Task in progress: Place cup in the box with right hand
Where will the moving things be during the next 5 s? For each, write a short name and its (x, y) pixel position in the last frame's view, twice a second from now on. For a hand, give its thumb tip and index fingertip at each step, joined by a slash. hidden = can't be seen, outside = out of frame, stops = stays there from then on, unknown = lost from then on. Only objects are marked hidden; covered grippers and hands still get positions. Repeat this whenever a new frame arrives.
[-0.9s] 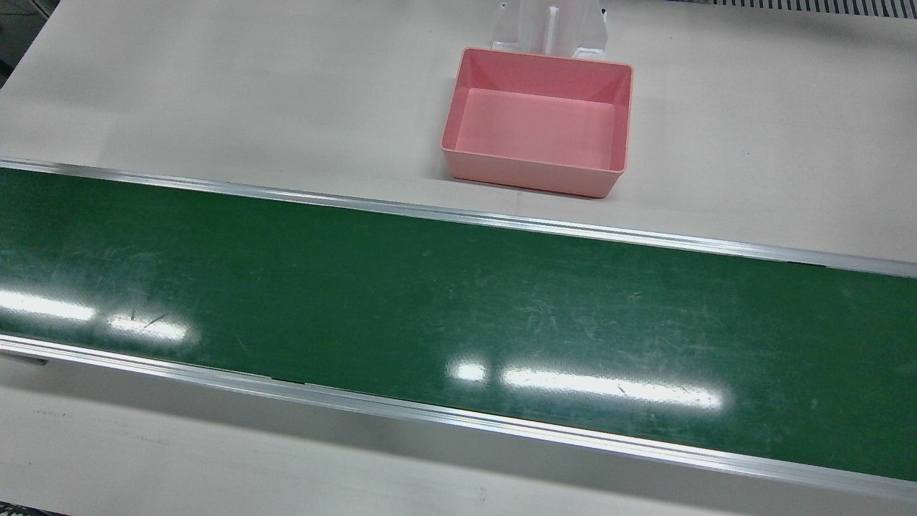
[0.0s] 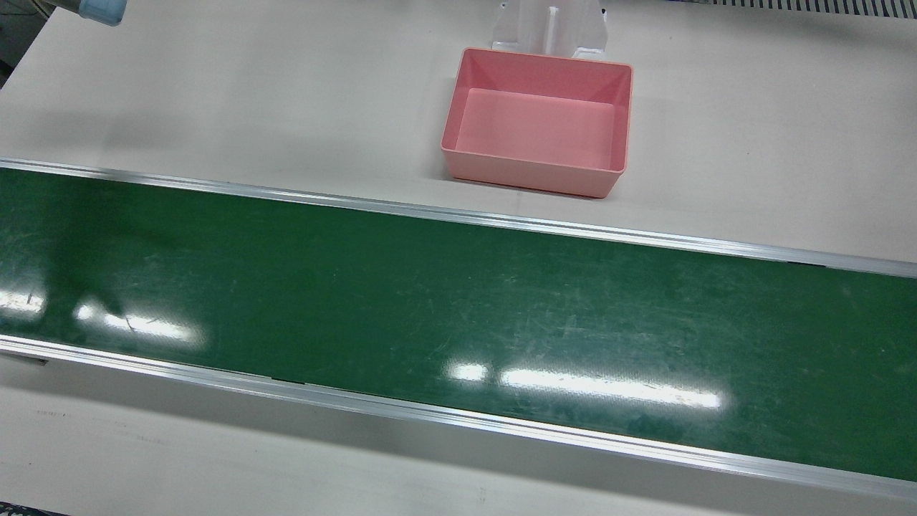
light blue cup: hidden hidden (814, 367) (699, 350) (617, 338) (564, 330) (478, 317) (385, 304) (315, 295) (266, 277) (232, 253)
robot hand: outside outside (178, 229)/(130, 315) (211, 232)/(155, 330) (227, 235)/(167, 338) (229, 236)/(169, 339) (244, 242)/(188, 340) (261, 248)/(210, 339) (263, 245)/(214, 337) (257, 235)/(212, 321) (247, 220)/(205, 296)

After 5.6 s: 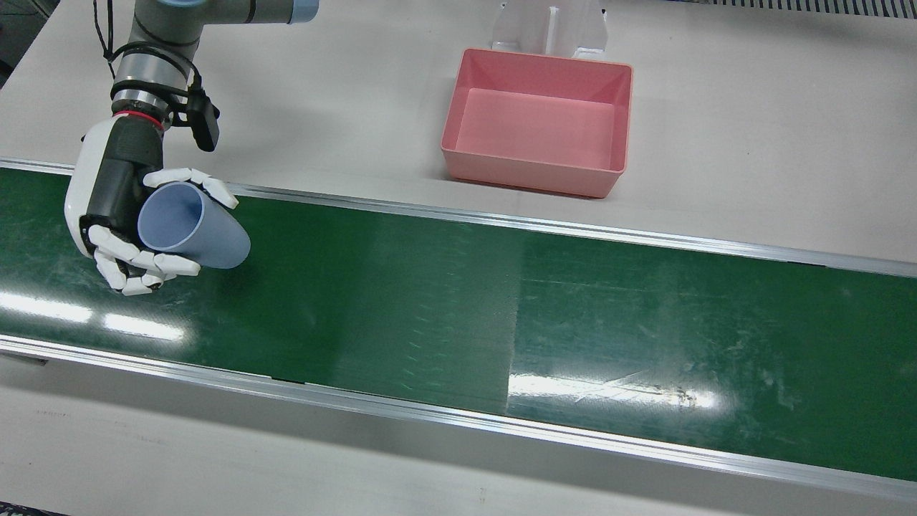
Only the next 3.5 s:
light blue cup: (195, 226) (375, 89) (441, 76) (472, 101) (503, 126) (509, 133) stops
robot hand: (235, 204)/(198, 269) (409, 56)/(400, 113) (470, 16)/(471, 78) (495, 9)/(503, 81) (521, 1)/(535, 84) outside outside outside

